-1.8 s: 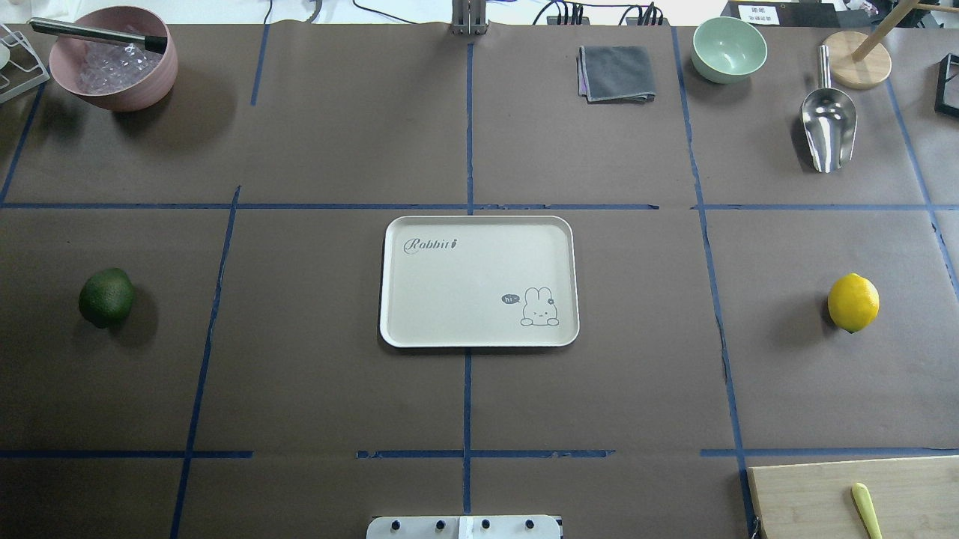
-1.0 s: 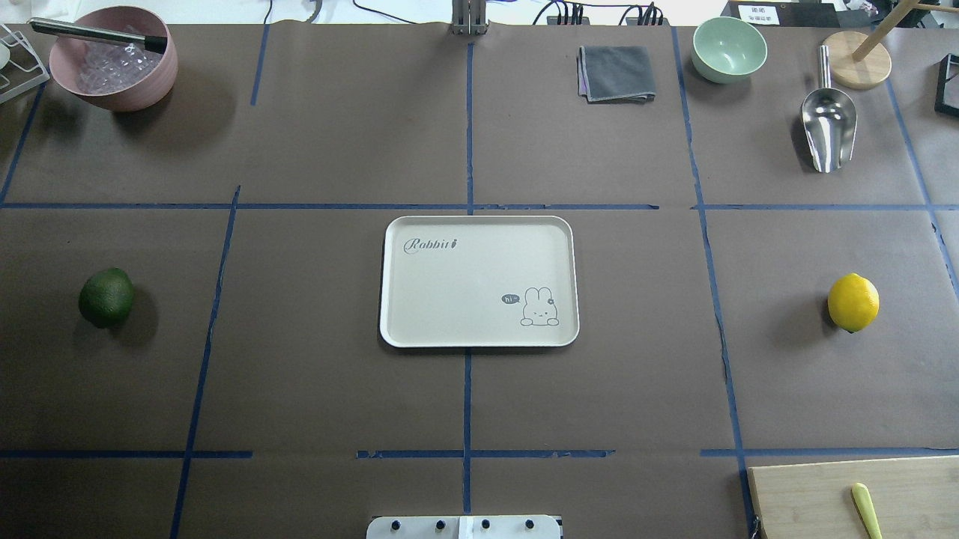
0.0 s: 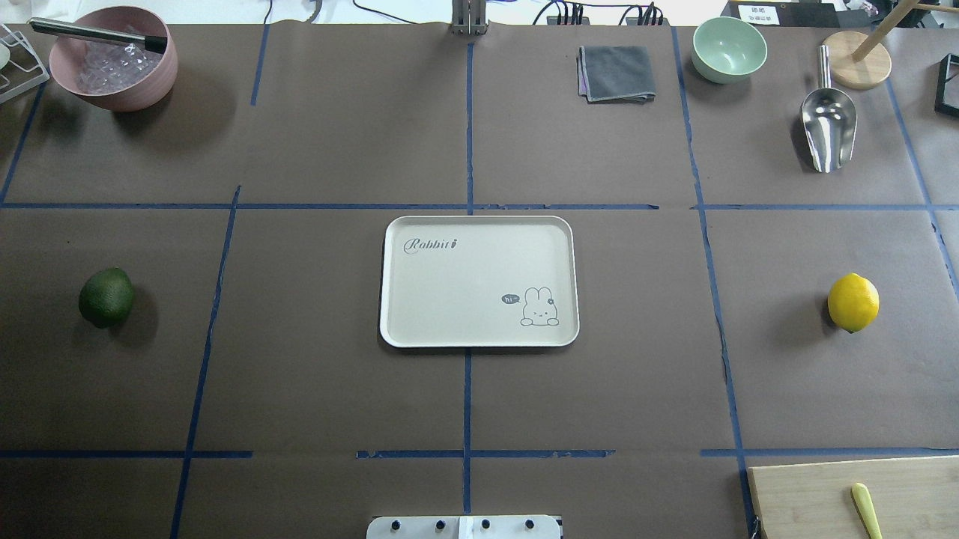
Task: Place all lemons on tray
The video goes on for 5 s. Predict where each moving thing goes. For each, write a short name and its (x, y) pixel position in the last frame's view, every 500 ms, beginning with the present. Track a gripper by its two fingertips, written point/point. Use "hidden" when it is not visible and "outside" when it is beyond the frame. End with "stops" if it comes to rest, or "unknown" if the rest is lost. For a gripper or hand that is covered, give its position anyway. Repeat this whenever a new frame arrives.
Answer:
yellow lemon: (853, 302) (853, 302) (853, 302) (853, 302) (853, 302) (853, 302) (853, 302) (852, 302) (813, 291) (728, 276) (625, 275)
robot's right gripper: outside outside outside (917, 265)/outside (870, 277)/(926, 290) (840, 282)/(897, 294) (828, 291)/(884, 301) (822, 297)/(877, 305) (809, 292)/(848, 298) (668, 263)/(705, 271) (550, 263)/(589, 268)

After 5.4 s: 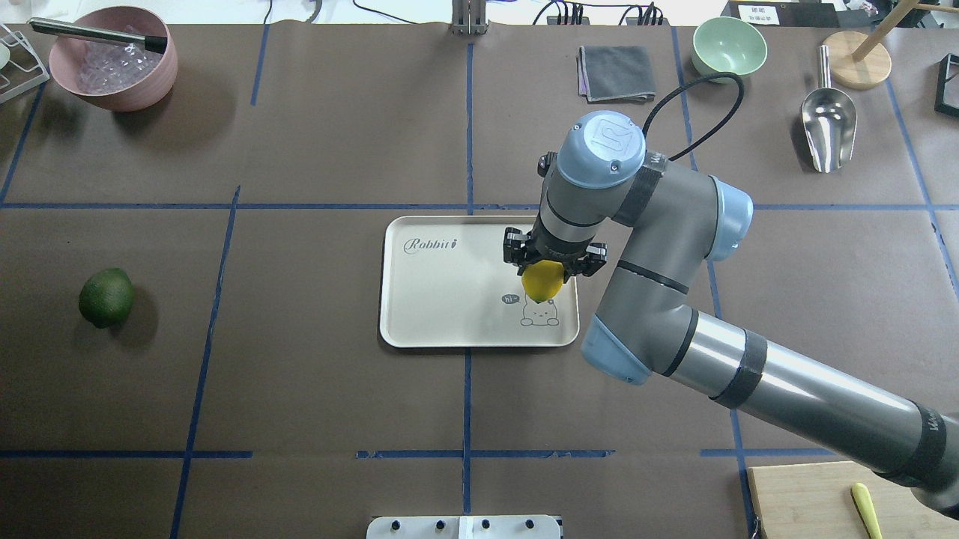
robot's left gripper: outside outside outside outside outside outside (21, 279)/(69, 286) (61, 294)/(110, 303) (79, 290)/(127, 299) (84, 295)/(132, 304) (90, 300)/(134, 308)
robot's right gripper: (524, 270)/(562, 277) (513, 277)/(551, 283) (511, 279)/(554, 286) (505, 273)/(559, 280) (555, 250)/(615, 263) (672, 242)/(732, 251) (708, 246)/(768, 250) stops

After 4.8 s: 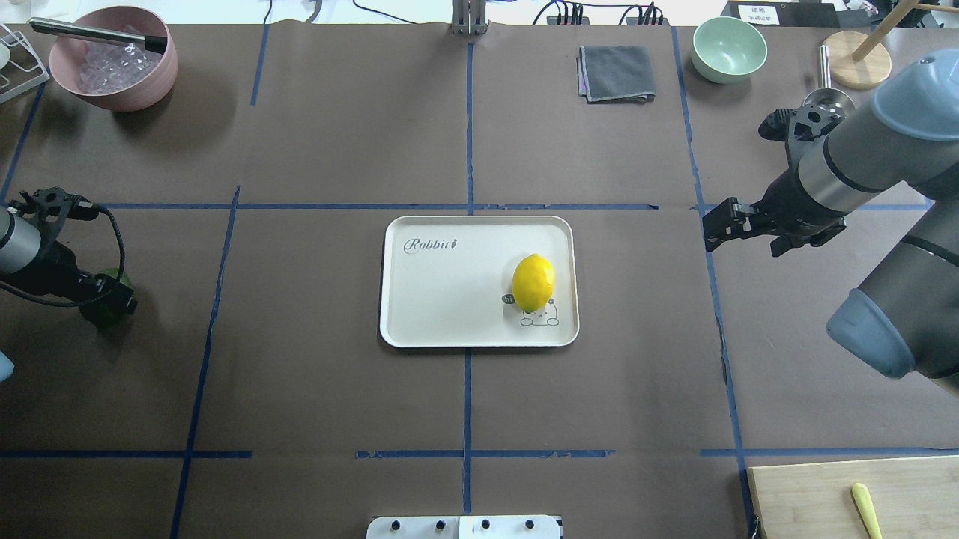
dark green lemon: (106, 296) (147, 280) (242, 256) (361, 261) (432, 267) (429, 276) stops
robot's left gripper: (87, 299)/(134, 308) (117, 292)/(150, 297) (249, 266)/(284, 263) (392, 277)/(431, 275) (415, 272)/(453, 272) (412, 283)/(450, 283) (414, 288)/(452, 289) (404, 280)/(458, 281) (312, 244)/(370, 244) (120, 216)/(178, 231) outside
robot's right gripper: (709, 246)/(769, 251) (709, 246)/(770, 251) (712, 245)/(772, 250) (718, 248)/(779, 253) (721, 248)/(782, 253) (722, 248)/(782, 253) (723, 248)/(784, 253) (725, 246)/(786, 251) (775, 231)/(837, 234) (883, 226)/(945, 223) outside

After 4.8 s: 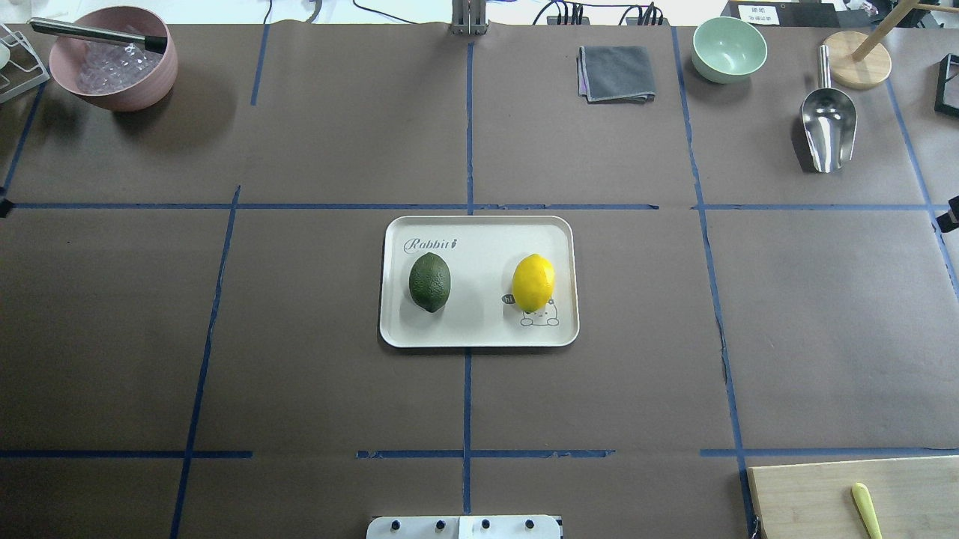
robot's left gripper: outside/(14, 212) outside outside outside outside outside outside outside outside outside outside
robot's right gripper: (941, 227)/outside outside outside outside outside outside outside outside outside outside outside

